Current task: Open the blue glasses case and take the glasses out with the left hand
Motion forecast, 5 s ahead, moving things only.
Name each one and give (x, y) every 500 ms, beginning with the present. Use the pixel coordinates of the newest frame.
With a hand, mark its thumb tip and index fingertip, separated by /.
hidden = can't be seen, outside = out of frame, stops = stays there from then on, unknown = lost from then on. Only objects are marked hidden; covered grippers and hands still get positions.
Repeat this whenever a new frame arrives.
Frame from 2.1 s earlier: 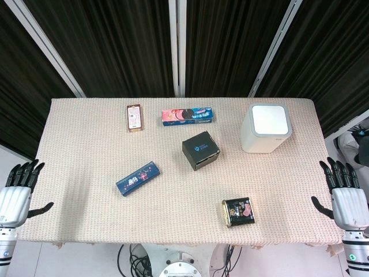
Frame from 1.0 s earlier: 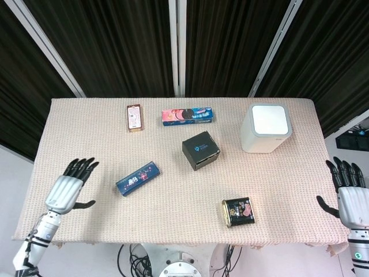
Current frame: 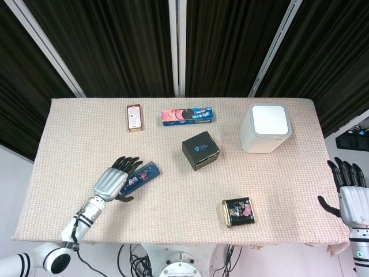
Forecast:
left hand: (133, 198)/(142, 162) (133, 195)/(140, 159) (124, 187)/(130, 153) (122, 183)/(125, 151) (123, 182)/(127, 151) (123, 181)/(128, 153) (123, 181)/(129, 154) (124, 180)/(129, 155) (124, 179)/(129, 156) (125, 178)/(129, 157) (125, 177)/(127, 158)

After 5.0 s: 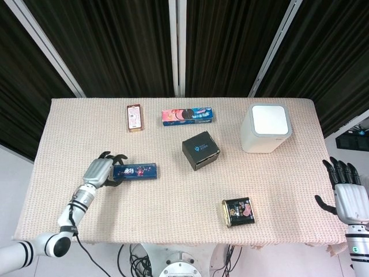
blue glasses case: (135, 172) (134, 172) (131, 170) (129, 168) (129, 168) (129, 168) (129, 166) (128, 162) (128, 162) (127, 165) (124, 175)
thin-framed glasses: hidden hidden hidden hidden hidden hidden (131, 170) (131, 170) (131, 170) (131, 172) (131, 177)
left hand: (125, 177)/(127, 158) (122, 178)/(125, 157) (119, 176)/(119, 156) (117, 173)/(115, 151) (116, 172)/(112, 142) (119, 174)/(116, 146) (117, 163)/(111, 137) (114, 152)/(107, 125) (117, 186)/(122, 159) (119, 194)/(127, 171) (120, 204)/(129, 182)

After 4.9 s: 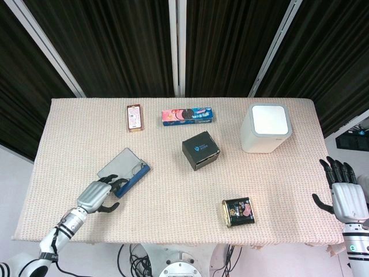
blue glasses case: (124, 173) (125, 181) (125, 181) (125, 181) (125, 182) (117, 187) (112, 192) (110, 198) (111, 204) stops
thin-framed glasses: (131, 177) (131, 180) (131, 180) (131, 181) (131, 182) (126, 183) (119, 184) (112, 188) (109, 193) stops
left hand: (119, 203)/(128, 181) (125, 209)/(135, 186) (135, 193)/(149, 166) (145, 180)/(158, 159) (142, 178)/(155, 158) (130, 174)/(141, 151) (118, 172)/(127, 151) (107, 176)/(115, 154) (100, 183)/(109, 161) (102, 186)/(110, 164) (107, 188)/(112, 164)
right hand: (313, 194)/(320, 159) (313, 194)/(319, 160) (314, 194)/(321, 159) (315, 193)/(322, 159) (314, 193)/(321, 158) (313, 192)/(320, 159) (310, 192)/(316, 159) (308, 193)/(313, 159) stops

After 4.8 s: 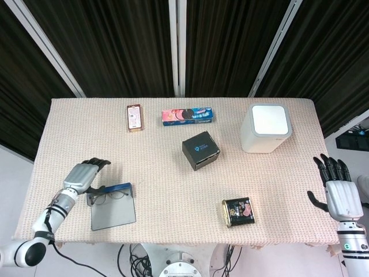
blue glasses case: (112, 207) (112, 207) (112, 207) (112, 207) (112, 207) (115, 205) (119, 201) (119, 197) (119, 191) (118, 186) (119, 181)
thin-framed glasses: (109, 196) (109, 196) (109, 196) (109, 196) (109, 196) (111, 196) (113, 194) (113, 190) (115, 188) (118, 190) (122, 189)
left hand: (105, 186)/(111, 163) (109, 190)/(115, 167) (113, 192)/(117, 170) (113, 192)/(117, 170) (112, 192)/(116, 170) (113, 191)/(117, 169) (115, 188)/(118, 169) (115, 184)/(119, 166) (114, 180)/(119, 162) (115, 176)/(120, 160) (115, 172)/(120, 156)

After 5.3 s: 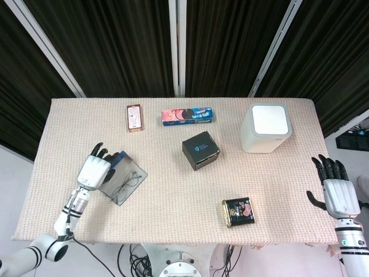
thin-framed glasses: (126, 187) (127, 184) (127, 184) (127, 184) (127, 183) (123, 182) (121, 181) (121, 181) (122, 181) (128, 183) (139, 194)
left hand: (114, 170)/(119, 154) (110, 166)/(116, 141) (119, 174)/(122, 152) (125, 185)/(127, 162) (131, 188)/(130, 164) (131, 187)/(130, 162) (127, 187)/(127, 161) (125, 185)/(125, 163) (125, 184)/(125, 164) (131, 185)/(132, 167) (142, 197)/(146, 179)
right hand: (308, 191)/(312, 157) (308, 191)/(313, 158) (309, 190)/(315, 156) (313, 189)/(320, 155) (316, 189)/(324, 156) stops

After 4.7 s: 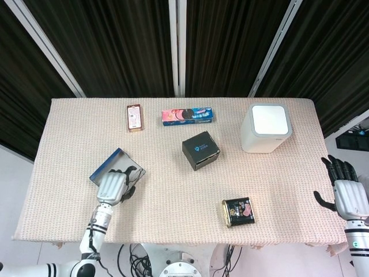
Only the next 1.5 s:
thin-framed glasses: (131, 184) (145, 200) (152, 207) (153, 207)
left hand: (134, 186)/(136, 168) (148, 203)/(153, 186) (153, 211)/(161, 189) (136, 193)/(142, 167)

